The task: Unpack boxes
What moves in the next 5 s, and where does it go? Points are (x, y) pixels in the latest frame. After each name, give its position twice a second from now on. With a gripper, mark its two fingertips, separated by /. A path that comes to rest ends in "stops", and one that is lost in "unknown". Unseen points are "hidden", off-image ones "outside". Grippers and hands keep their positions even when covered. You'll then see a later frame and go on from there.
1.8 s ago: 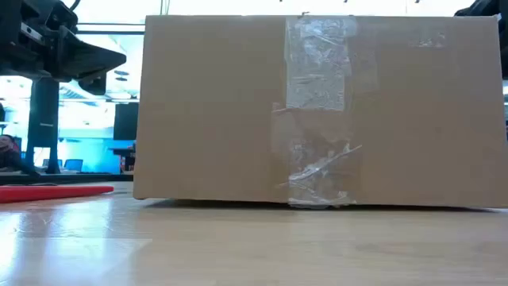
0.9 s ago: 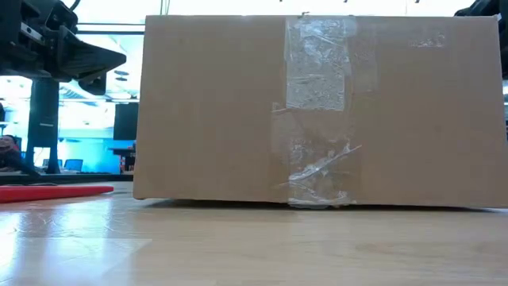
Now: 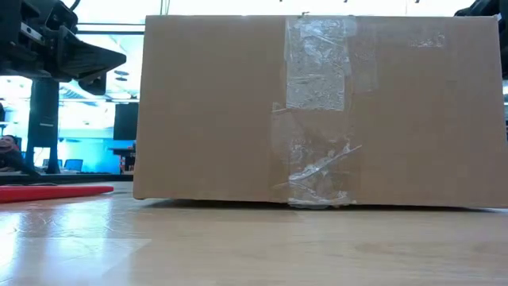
taped cardboard box: (320, 110) (320, 110) (320, 110) (320, 110) (320, 110) (320, 110) (320, 111) (319, 111) (320, 110) (324, 110) (334, 108)
left gripper: (126, 58)/(124, 60) (125, 42)/(122, 45) outside (121, 56)/(118, 55) (89, 92)/(90, 90) (62, 140)/(66, 137) (56, 177)/(60, 172) (51, 196)/(55, 190) (47, 198)/(50, 192) (48, 193)/(52, 188) (55, 176)/(61, 174)

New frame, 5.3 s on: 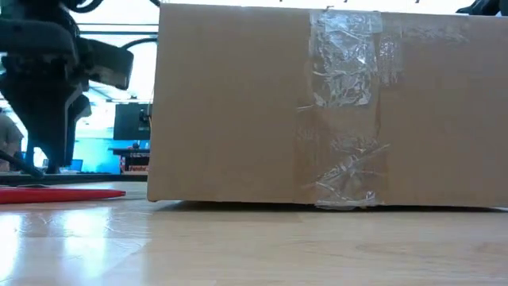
red box cutter: (52, 195) (50, 194) (49, 193) (45, 185) (43, 122) (67, 10) hidden hidden hidden hidden hidden
left gripper: (59, 166)/(67, 166) (43, 191)/(59, 186) (42, 200)/(57, 195) (35, 191)/(51, 185) (11, 122)/(36, 124) (52, 3)/(71, 27) outside outside outside outside outside

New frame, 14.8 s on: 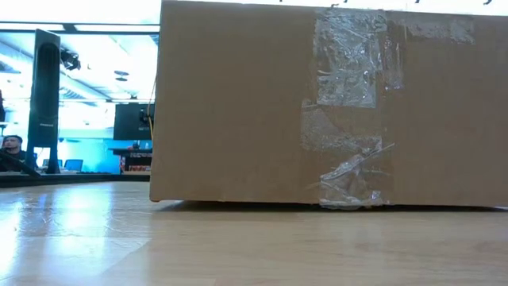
taped cardboard box: (344, 107) (344, 107) (344, 107) (344, 107) (344, 107) (312, 109) (234, 113) (171, 116) (169, 116) (154, 113) (151, 112)
red box cutter: hidden hidden hidden hidden hidden hidden hidden (355, 23) (347, 36) (354, 33) (352, 40)
right gripper: outside outside outside outside outside outside outside (367, 8)/(362, 30) (355, 21)/(357, 41) (362, 19)/(363, 38) (362, 26)/(362, 42)

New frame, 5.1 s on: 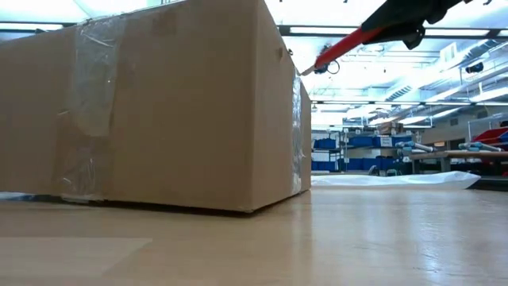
taped cardboard box: (151, 112) (143, 113) (144, 114) (145, 116) (144, 115) (145, 113) (148, 109) (148, 114) (152, 113) (156, 113) (162, 114)
red box cutter: (352, 42) (342, 48) (341, 49) (343, 49) (341, 48) (341, 48) (341, 48) (342, 48) (346, 47) (351, 46) (353, 47)
left gripper: outside (187, 8)/(178, 5) (227, 21)/(214, 17) (246, 29)/(226, 22) (246, 26)/(226, 20) (248, 24)/(228, 18) (255, 22)/(235, 16) (255, 25)/(233, 20) (255, 21)/(229, 18) (255, 17)/(224, 17) (263, 22)/(234, 20)
right gripper: (362, 28)/(362, 44) (350, 36)/(352, 50) (346, 40)/(348, 54) (347, 41)/(348, 56) (346, 41)/(346, 55) (345, 40)/(345, 56) (344, 42)/(345, 56) (346, 42)/(346, 55) (352, 39)/(351, 54) (358, 36)/(355, 52) (359, 37)/(357, 54)

